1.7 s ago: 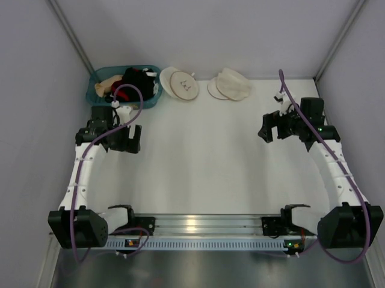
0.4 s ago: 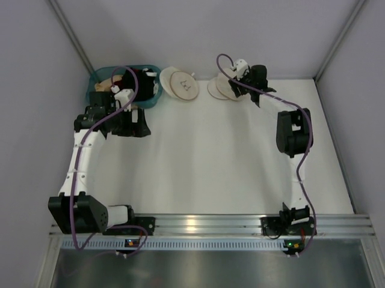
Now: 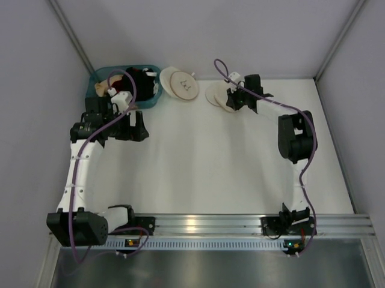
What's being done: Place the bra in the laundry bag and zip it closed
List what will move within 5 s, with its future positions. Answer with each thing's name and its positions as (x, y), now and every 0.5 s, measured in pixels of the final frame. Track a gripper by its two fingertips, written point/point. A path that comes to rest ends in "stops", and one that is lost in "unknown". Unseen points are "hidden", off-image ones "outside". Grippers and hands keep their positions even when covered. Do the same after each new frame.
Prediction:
white mesh laundry bag with round lid: (224, 96) (216, 116) (218, 126) (223, 122) (223, 122) (223, 123) (222, 123) (224, 118) (226, 120) (225, 122) (223, 123)
robot's left gripper: (129, 133)/(148, 135) (133, 140)/(151, 146) (147, 147)/(161, 152) (175, 130)/(187, 132) (184, 125)/(194, 125) (191, 123)/(191, 123) (187, 111)/(187, 111) (198, 112)/(198, 112) (201, 114)/(201, 114) (202, 112)/(202, 112) (199, 111)/(199, 111)
robot's right gripper: (226, 104)/(226, 104) (218, 120)/(218, 120) (241, 130)/(241, 130) (239, 131)/(239, 131) (240, 131)/(240, 131) (240, 130)/(240, 130) (247, 126)/(247, 126) (252, 126)/(252, 126) (260, 114)/(263, 117) (237, 125)/(245, 122) (233, 137)/(242, 132)

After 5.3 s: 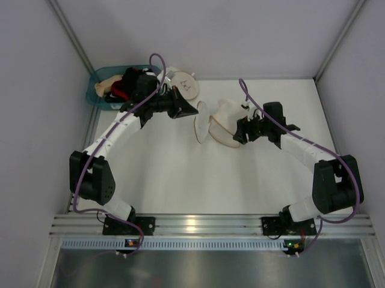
white mesh laundry bag with round lid: (221, 122) (222, 128) (223, 134) (224, 140) (234, 138) (244, 135) (250, 133) stops
black bra: (137, 84) (137, 84) (137, 84) (137, 84) (137, 84) (137, 84) (137, 84) (138, 84) (143, 83) (151, 82) (172, 121)
robot's left gripper: (197, 112)/(197, 112) (196, 113)/(196, 113) (187, 118)/(187, 118) (190, 124)/(190, 124) (191, 122)/(196, 120) (152, 87)/(168, 86) (114, 77)/(129, 73) (124, 89)/(135, 85) (132, 83)/(132, 83) (133, 68)/(133, 68) (158, 110)/(158, 110)
robot's right gripper: (233, 137)/(242, 132) (236, 134)/(236, 134) (235, 125)/(235, 125) (254, 132)/(254, 132) (275, 124)/(275, 124) (276, 124)/(293, 122) (286, 98)/(307, 95) (277, 116)/(294, 113) (275, 117)/(293, 114) (275, 117)/(291, 113) (272, 121)/(287, 115)

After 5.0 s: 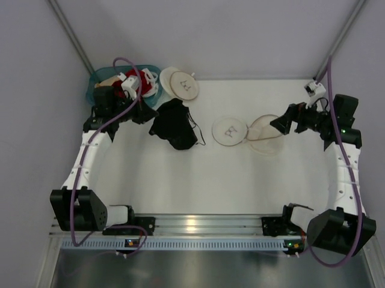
black bra: (174, 125) (175, 147) (173, 155) (172, 161) (170, 161) (168, 162) (168, 162) (167, 163) (171, 141) (170, 135) (197, 155)
robot's left gripper: (158, 113)/(158, 113) (158, 129)/(158, 129) (161, 158)/(167, 158) (157, 153)/(166, 153) (136, 138)/(145, 134) (133, 137)/(143, 133) (133, 137)/(142, 133) (131, 132)/(140, 128) (132, 131)/(141, 127) (131, 129)/(140, 124) (129, 127)/(138, 124)
robot's right gripper: (271, 122)/(286, 116) (260, 131)/(274, 125) (241, 146)/(251, 139) (224, 157)/(231, 153) (186, 164)/(191, 162) (177, 161)/(183, 158) (178, 160)/(183, 157) (178, 160)/(178, 160) (172, 132)/(172, 132) (176, 120)/(176, 120) (211, 154)/(211, 154)

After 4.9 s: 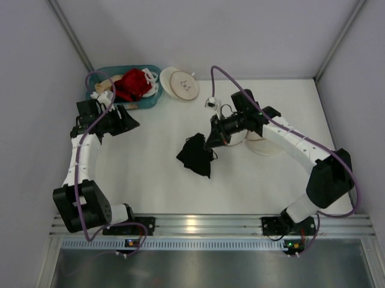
black bra: (197, 155) (198, 153) (200, 150) (195, 150) (189, 153) (189, 153) (189, 154) (187, 160) (186, 164) stops
robot's left gripper: (129, 127)/(139, 124) (129, 130)/(138, 127) (129, 132)/(138, 128) (126, 135)/(137, 131) (140, 144)/(150, 143) (182, 142)/(188, 153) (198, 155)/(200, 165) (201, 163)/(201, 163) (196, 162)/(197, 172) (193, 177)/(193, 183) (195, 185)/(195, 185)
robot's right gripper: (204, 147)/(204, 147) (226, 141)/(226, 141) (213, 129)/(213, 129) (159, 143)/(167, 136) (199, 123)/(207, 120) (204, 132)/(214, 129) (205, 136)/(209, 135) (205, 149)/(206, 149) (204, 154)/(204, 153) stops

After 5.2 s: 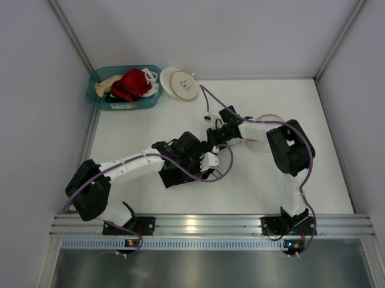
black bra: (187, 166) (188, 166) (189, 165) (188, 166) (183, 166) (181, 163) (180, 162) (180, 162) (181, 163) (185, 165) (187, 167)
robot's left gripper: (200, 179)/(200, 179) (200, 155)/(200, 155) (187, 162)/(187, 162) (183, 164)/(183, 164) (176, 168)/(176, 168) (170, 158)/(175, 163) (149, 133)/(157, 134) (155, 149)/(159, 148) (159, 142)/(159, 142) (182, 158)/(182, 158) (188, 167)/(190, 169)
robot's right gripper: (205, 155)/(205, 155) (203, 160)/(203, 160) (204, 155)/(209, 150) (208, 146)/(215, 142) (206, 150)/(206, 150) (209, 156)/(209, 156) (209, 160)/(215, 158) (208, 164)/(213, 163) (205, 168)/(205, 168) (203, 165)/(203, 165) (205, 163)/(210, 163)

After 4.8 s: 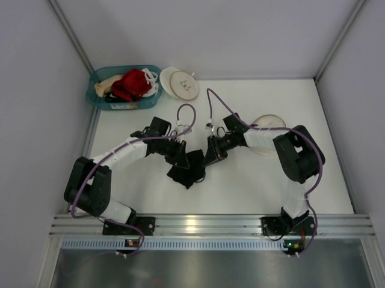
black bra: (188, 169) (185, 164) (185, 164) (185, 164) (185, 163) (184, 162) (182, 163) (182, 166) (181, 166) (179, 165) (183, 156)
robot's left gripper: (189, 167)/(189, 167) (185, 168)/(188, 171) (179, 156)/(187, 173) (193, 161)/(195, 182) (192, 160)/(194, 173) (191, 164)/(191, 165) (190, 164)/(190, 165) (187, 160)/(190, 171) (182, 163)/(184, 174) (186, 167)/(186, 169) (191, 158)/(191, 159)
robot's right gripper: (203, 165)/(205, 165) (207, 160)/(214, 161) (205, 157)/(214, 159) (202, 154)/(211, 156) (202, 154)/(211, 157) (198, 154)/(207, 157) (190, 159)/(195, 163) (190, 159)/(190, 159) (191, 159)/(191, 159) (195, 140)/(204, 142) (246, 115)/(254, 114)

